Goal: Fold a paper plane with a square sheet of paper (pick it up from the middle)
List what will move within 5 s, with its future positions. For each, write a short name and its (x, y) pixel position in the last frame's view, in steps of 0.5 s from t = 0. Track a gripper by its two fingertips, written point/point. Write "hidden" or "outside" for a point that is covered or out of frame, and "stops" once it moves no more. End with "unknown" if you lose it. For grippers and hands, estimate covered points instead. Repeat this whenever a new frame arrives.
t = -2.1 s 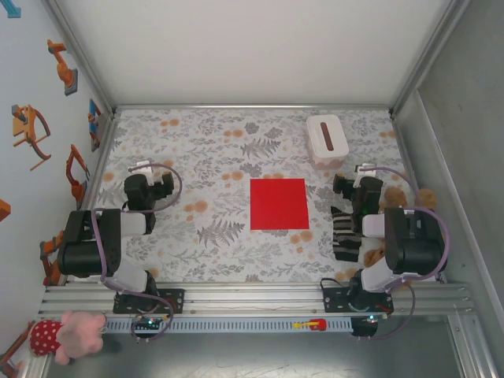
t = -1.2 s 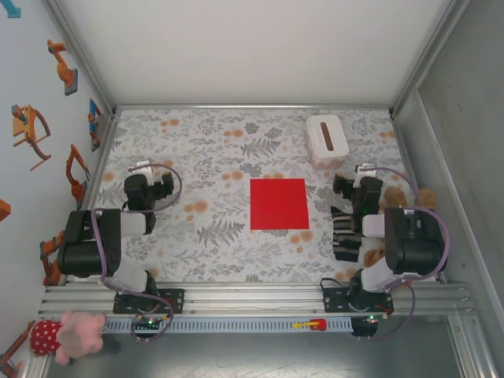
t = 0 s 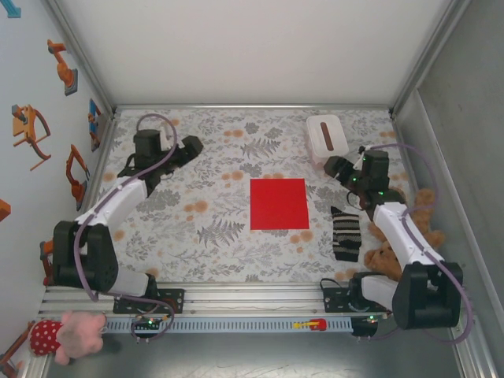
red square paper sheet: (279, 204) (273, 203) (267, 202) (256, 201) (254, 201) (253, 199) (252, 198) (251, 201) (250, 200) (246, 197) (244, 195)
robot's left gripper: (181, 156)/(200, 145) (223, 179)/(241, 169) (227, 182)/(243, 172) (231, 190)/(242, 182) (232, 199)/(244, 191) (232, 201)/(245, 192) (232, 201)/(247, 190) (228, 202)/(244, 191) (231, 210)/(247, 199) stops
robot's right gripper: (329, 163)/(344, 173) (290, 191)/(303, 200) (278, 192)/(290, 202) (267, 190)/(276, 199) (270, 193)/(279, 199) (269, 195)/(277, 201) (264, 194)/(272, 199) (269, 195)/(277, 200) (267, 207)/(274, 211) (257, 203)/(263, 206) (252, 203)/(257, 205)

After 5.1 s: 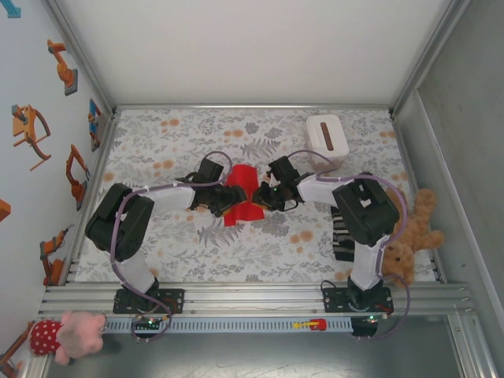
red square paper sheet: (243, 195) (245, 188) (250, 166) (253, 155) (251, 158) (267, 161) (288, 175) (281, 199) (276, 204) (268, 203) (254, 202)
robot's left gripper: (233, 209)/(246, 201) (235, 200)/(242, 198) (246, 172)/(251, 170) (244, 163)/(247, 159) (239, 169)/(243, 165) (211, 172)/(229, 162) (192, 161)/(213, 151) (203, 180)/(222, 169) (227, 198)/(242, 190) (215, 189)/(230, 177) (218, 195)/(234, 184)
robot's right gripper: (252, 203)/(257, 205) (262, 197)/(268, 201) (267, 168)/(275, 178) (264, 158)/(266, 164) (265, 162)/(265, 163) (276, 163)/(276, 164) (293, 160)/(294, 160) (260, 188)/(260, 188) (265, 195)/(265, 196) (248, 179)/(248, 179) (254, 198)/(254, 198)

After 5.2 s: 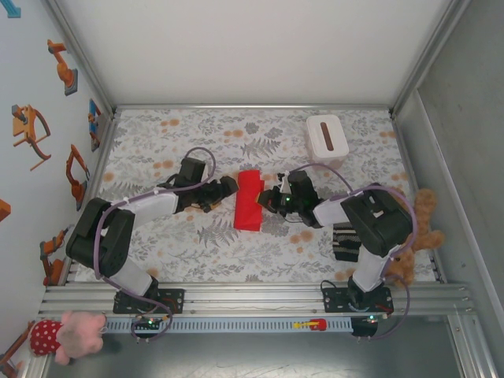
robot's left gripper: (222, 201)/(238, 190) (232, 202)/(247, 196) (236, 204)/(247, 200) (236, 205)/(244, 203) stops
robot's right gripper: (255, 199)/(256, 200) (257, 203)/(257, 203) (255, 200)/(255, 200) (262, 197)/(266, 200) (271, 196)/(276, 199) (273, 197)/(278, 200) (272, 197)/(278, 200) (272, 198)/(277, 201) (269, 198)/(273, 200) (257, 200)/(257, 200) (254, 204)/(254, 205)

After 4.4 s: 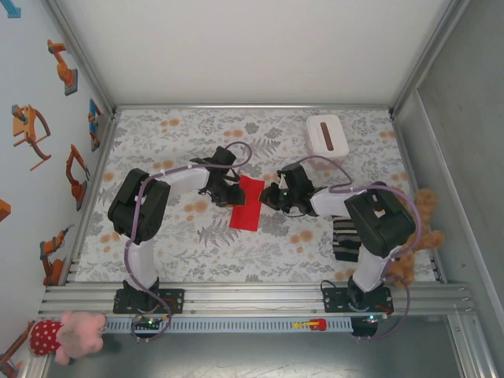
robot's left gripper: (236, 206)/(243, 206) (236, 206)/(243, 206) (235, 205)/(243, 204) (231, 182)/(239, 180) (246, 199)/(249, 197) (249, 205)/(251, 204) (246, 206)/(248, 205) (229, 205)/(231, 204) (244, 195)/(247, 194) (237, 199)/(240, 198) (230, 197)/(233, 195)

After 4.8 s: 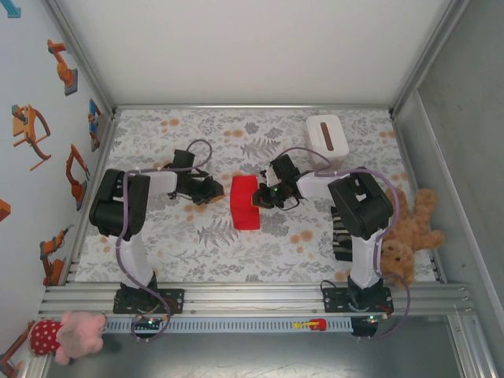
robot's left gripper: (223, 197)/(226, 196) (246, 193)/(248, 192) (227, 186)/(229, 184) (245, 191)/(247, 190) (232, 180)/(233, 179) (226, 168)/(228, 167) (241, 195)/(243, 193) (245, 206)/(248, 204) (236, 210)/(238, 209) (248, 209)/(250, 208) (240, 217)/(242, 216)

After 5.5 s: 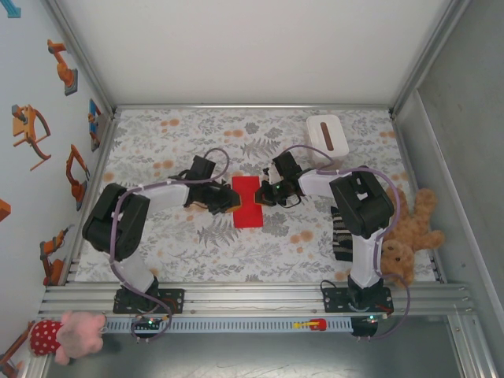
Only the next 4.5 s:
robot's left gripper: (240, 207)/(242, 206) (246, 218)/(248, 217) (229, 227)/(231, 226) (245, 214)/(247, 213) (239, 227)/(241, 226) (226, 219)/(233, 218) (228, 203)/(243, 197) (247, 194)/(260, 188) (245, 199)/(256, 193) (242, 199)/(251, 192)
robot's right gripper: (257, 204)/(257, 204) (257, 204)/(257, 204) (257, 204)/(257, 204) (257, 204)/(257, 204) (257, 204)/(257, 204) (262, 201)/(262, 201) (268, 186)/(281, 191) (274, 182)/(293, 192) (274, 192)/(285, 201) (276, 210)/(284, 216)

